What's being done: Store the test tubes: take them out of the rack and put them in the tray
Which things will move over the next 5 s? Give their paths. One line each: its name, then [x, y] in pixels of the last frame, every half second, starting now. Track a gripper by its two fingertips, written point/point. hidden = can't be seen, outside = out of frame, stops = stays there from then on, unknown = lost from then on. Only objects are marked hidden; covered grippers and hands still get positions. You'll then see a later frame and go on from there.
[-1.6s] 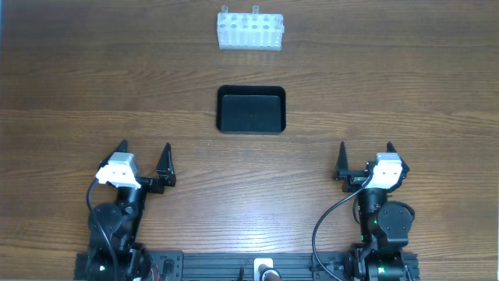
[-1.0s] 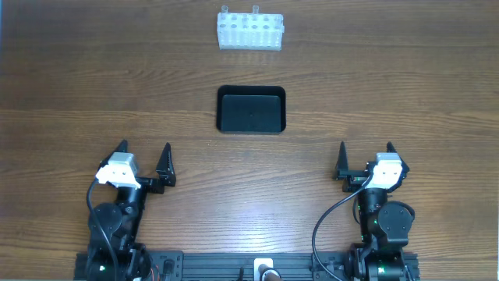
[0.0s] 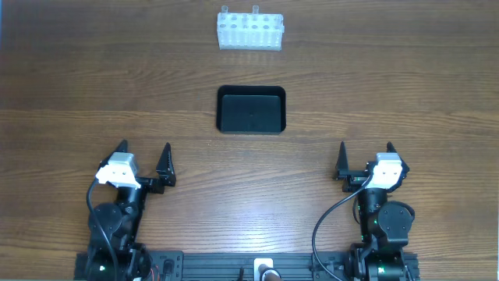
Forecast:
left gripper: [126, 140]/[168, 143] [117, 122]/[162, 122] [109, 103]/[156, 102] [133, 73]/[176, 72] [165, 40]/[204, 39] [198, 7]/[232, 7] [206, 2]/[237, 3] [210, 5]/[235, 5] [217, 7]/[233, 7] [222, 8]/[232, 8] [222, 9]/[229, 9]

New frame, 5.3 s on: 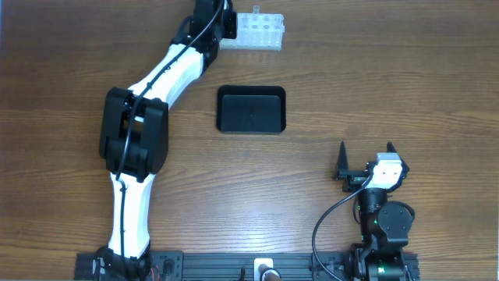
clear test tube: hidden hidden hidden hidden [232, 84] [230, 99] [228, 107] [226, 112] stops
left gripper: [222, 9]/[228, 9] [222, 9]/[228, 9] [205, 3]/[211, 3] [199, 15]/[205, 15] [230, 76]/[236, 77] [228, 90]/[235, 91] [225, 96]/[236, 98] [225, 88]/[240, 89] [232, 57]/[249, 58] [238, 26]/[258, 27] [243, 15]/[260, 16]

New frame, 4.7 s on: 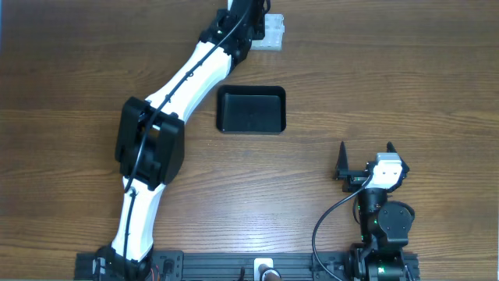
clear test tube: hidden hidden hidden hidden hidden hidden [239, 92] [238, 100] [237, 111] [239, 112] [246, 112]
left gripper: [240, 14]/[261, 15] [244, 16]/[260, 17] [249, 18]/[258, 19] [251, 18]/[258, 19] [252, 12]/[259, 13] [249, 23]/[256, 24] [240, 73]/[246, 74] [237, 90]/[243, 91] [235, 98]/[243, 99] [231, 86]/[253, 89] [214, 26]/[259, 31]

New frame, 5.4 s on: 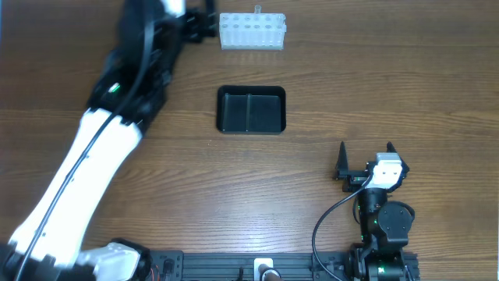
left gripper: [161, 0]/[211, 0] [103, 72]/[155, 70] [115, 125]/[164, 131] [129, 138]/[172, 144] stops
right gripper: [342, 141]/[389, 141] [342, 141]/[389, 141] [342, 141]/[389, 141] [342, 141]/[389, 141] [342, 141]/[389, 141] [342, 141]/[389, 141] [342, 141]/[389, 141] [344, 140]/[391, 140] [352, 92]/[402, 94] [272, 42]/[326, 42] [225, 14]/[281, 16]

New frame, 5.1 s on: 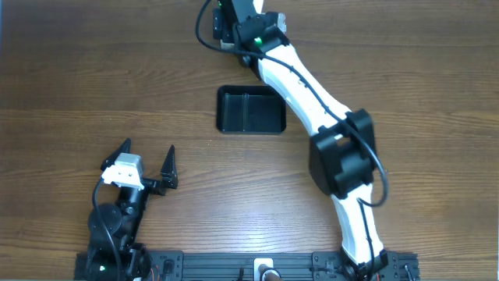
right gripper: [217, 9]/[273, 12] [222, 2]/[276, 3] [223, 5]/[274, 5] [235, 5]/[270, 5] [249, 7]/[263, 7] [253, 8]/[262, 8] [254, 8]/[261, 8] [256, 6]/[262, 6] [258, 11]/[264, 11] [259, 66]/[264, 67] [258, 100]/[265, 101]

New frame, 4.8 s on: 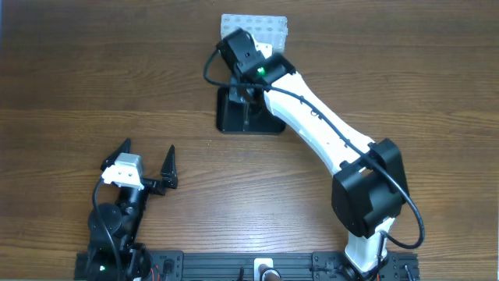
clear test tube: [258, 107] [258, 111] [258, 115] [261, 116] [264, 118] stops
right gripper: [259, 99]/[264, 100] [257, 101]/[267, 103] [254, 104]/[270, 105] [254, 70]/[283, 71] [254, 36]/[296, 37] [263, 17]/[301, 17] [279, 24]/[288, 24] [281, 26]/[287, 26] [281, 19]/[288, 19] [276, 16]/[282, 16] [255, 73]/[261, 73]

